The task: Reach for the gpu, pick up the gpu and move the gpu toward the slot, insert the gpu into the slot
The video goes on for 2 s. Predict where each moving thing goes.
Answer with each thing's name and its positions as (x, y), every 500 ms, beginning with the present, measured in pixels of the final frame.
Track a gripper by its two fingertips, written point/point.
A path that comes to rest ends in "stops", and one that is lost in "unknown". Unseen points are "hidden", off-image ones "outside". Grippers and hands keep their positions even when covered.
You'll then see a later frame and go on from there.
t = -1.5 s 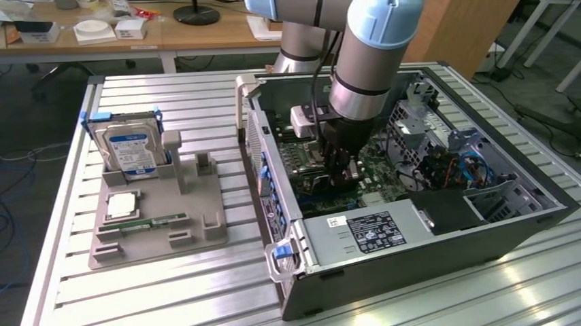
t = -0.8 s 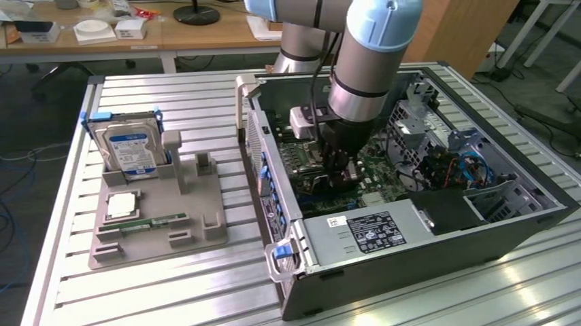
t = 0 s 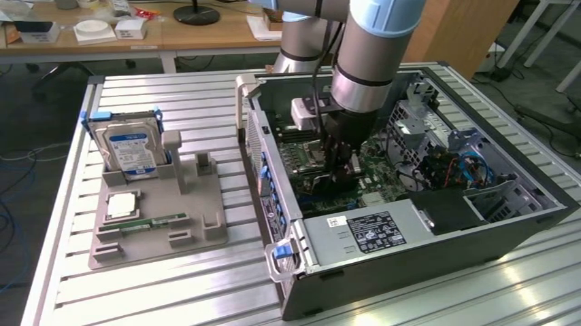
gripper: (328, 175)/(332, 185) (329, 171)/(334, 181) (331, 169)/(335, 179) (332, 171)/(334, 176) (333, 174)/(333, 174)

